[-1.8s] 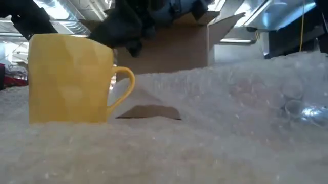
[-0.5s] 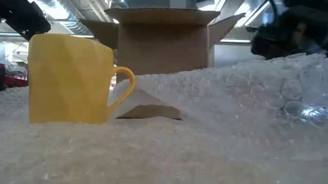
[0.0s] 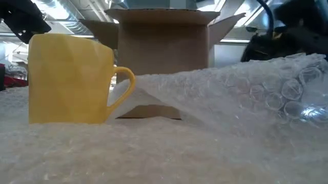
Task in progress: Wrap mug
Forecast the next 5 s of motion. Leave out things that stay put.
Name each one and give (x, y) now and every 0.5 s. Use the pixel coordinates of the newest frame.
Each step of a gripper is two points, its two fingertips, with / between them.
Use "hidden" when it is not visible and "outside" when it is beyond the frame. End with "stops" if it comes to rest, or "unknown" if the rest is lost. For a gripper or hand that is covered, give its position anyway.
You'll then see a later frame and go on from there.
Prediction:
bubble wrap sheet: (174, 128) (174, 126) (174, 118) (174, 117) (174, 119) (174, 122) (174, 123) (174, 124) (172, 119) (162, 113) (147, 108)
right gripper: (243, 100)/(264, 102) (218, 97)/(233, 100) (148, 51)/(154, 56) (150, 28)/(158, 30) (168, 46)/(178, 50) (186, 63)/(198, 71) (188, 69)/(200, 77) (177, 71)/(186, 77) (146, 52)/(152, 58) (126, 37)/(133, 44) (122, 36)/(131, 41)

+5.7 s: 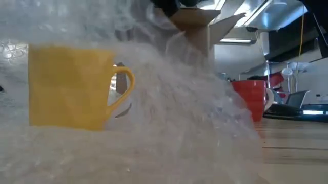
yellow mug: (74, 80) (74, 80) (74, 80) (74, 80) (74, 80) (74, 80) (75, 81) (75, 82) (81, 84) (124, 83) (161, 82)
bubble wrap sheet: (126, 100) (126, 100) (126, 100) (125, 100) (123, 101) (120, 101) (97, 103) (81, 105) (85, 105) (152, 101) (178, 103)
left gripper: (4, 90)/(0, 92) outside outside outside outside outside (7, 84)/(3, 90) (15, 84)/(10, 90) (38, 91)/(33, 95) (89, 93)/(84, 96) (120, 92)/(116, 98)
right gripper: (116, 34)/(128, 38) (118, 36)/(129, 39) (118, 37)/(129, 40) (119, 37)/(129, 40) (118, 39)/(128, 42) (116, 40)/(125, 43) (86, 31)/(94, 36) (68, 27)/(75, 33) (70, 27)/(78, 33) (120, 32)/(130, 35) (152, 33)/(162, 35)

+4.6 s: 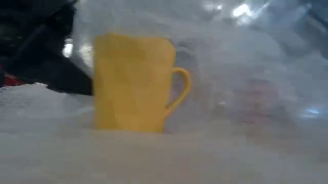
yellow mug: (137, 83) (167, 82) (167, 82) (163, 82) (163, 82) (157, 81) (151, 80) (144, 79) (139, 78) (138, 78) (136, 77)
bubble wrap sheet: (173, 100) (179, 104) (179, 102) (174, 100) stops
left gripper: (102, 93)/(97, 96) (124, 92)/(120, 98) (79, 51)/(74, 57) (78, 52)/(73, 57) (80, 51)/(75, 56) (85, 47)/(80, 52) (91, 43)/(84, 49) (96, 40)/(89, 45) (93, 45)/(85, 55) (98, 43)/(88, 53) (102, 24)/(94, 34)
right gripper: (136, 33)/(146, 36) (156, 33)/(167, 35) (160, 33)/(170, 35) (154, 31)/(177, 32) (151, 31)/(179, 32) (151, 29)/(179, 30) (151, 27)/(178, 29) (151, 26)/(177, 28) (151, 22)/(177, 25) (150, 20)/(176, 23) (146, 20)/(173, 23)

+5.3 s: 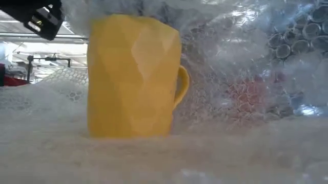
yellow mug: (135, 77) (122, 73) (133, 77) (132, 78) (132, 79) (131, 79) (128, 78) (123, 76) (121, 75) (138, 75) (132, 77)
bubble wrap sheet: (173, 98) (172, 98) (174, 99) (172, 101) (170, 104) (168, 106) (169, 102) (169, 99) (150, 93) (102, 79) (92, 87)
left gripper: (105, 13)/(97, 23) (105, 26)/(96, 35) (117, 41)/(107, 50) (117, 41)/(106, 50) (116, 42)/(106, 51) (116, 42)/(106, 51) (107, 26)/(98, 35) (99, 16)/(91, 25) (95, 30)/(83, 39) (81, 53)/(57, 63) (71, 62)/(51, 73)
right gripper: (143, 20)/(172, 23) (141, 18)/(169, 21) (149, 19)/(174, 22) (156, 16)/(181, 18) (164, 12)/(188, 14) (172, 8)/(195, 9) (173, 20)/(198, 27) (171, 30)/(196, 40) (155, 29)/(178, 38) (148, 33)/(176, 41) (142, 33)/(170, 41)

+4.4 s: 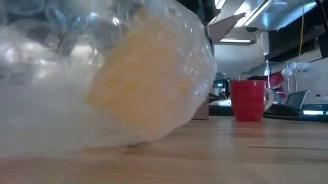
yellow mug: (139, 75) (133, 77) (133, 79) (174, 84) (186, 85) (187, 85) (189, 82) (195, 82) (192, 82) (190, 82) (188, 81)
bubble wrap sheet: (104, 78) (92, 86) (95, 91) (127, 106) (131, 103) (130, 103) (119, 93) (147, 111) (150, 111) (149, 108) (152, 107)
left gripper: (85, 51)/(59, 61) (69, 59)/(49, 69) (83, 76)/(63, 88) (131, 93)/(95, 102) (141, 93)/(110, 92) (144, 72)/(129, 81) (54, 85)/(36, 82) (29, 121)/(11, 120) (39, 113)/(23, 111) (44, 95)/(18, 89) (33, 77)/(8, 74)
right gripper: (149, 33)/(177, 41) (143, 33)/(172, 41) (142, 34)/(169, 41) (167, 38)/(184, 41) (184, 41)/(200, 42) (187, 41)/(202, 42) (178, 38)/(195, 40) (182, 38)/(199, 40) (180, 36)/(197, 38) (177, 35)/(194, 36) (175, 33)/(192, 35)

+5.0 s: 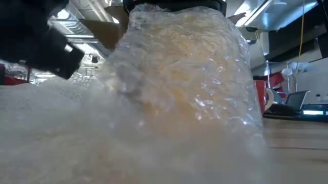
yellow mug: (188, 81) (181, 79) (181, 79) (178, 78) (175, 77) (175, 77) (179, 77) (172, 78) (175, 77) (183, 72) (186, 71)
bubble wrap sheet: (152, 107) (148, 105) (150, 105) (142, 101) (134, 96) (132, 94) (133, 94) (130, 94) (134, 94) (147, 94) (152, 94)
left gripper: (33, 77)/(8, 74) (42, 92)/(30, 90) (31, 123)/(8, 125) (34, 106)/(13, 106) (37, 89)/(18, 87) (35, 77)/(17, 75) (31, 70)/(13, 68) (20, 74)/(5, 74) (22, 75)/(6, 75) (26, 76)/(8, 76) (27, 72)/(8, 72)
right gripper: (175, 33)/(192, 35) (169, 28)/(186, 30) (169, 28)/(186, 30) (166, 25)/(183, 27) (163, 23)/(180, 24) (163, 21)/(180, 23) (167, 21)/(184, 23) (160, 21)/(177, 23) (162, 19)/(179, 21) (167, 11)/(184, 12) (170, 9)/(187, 10)

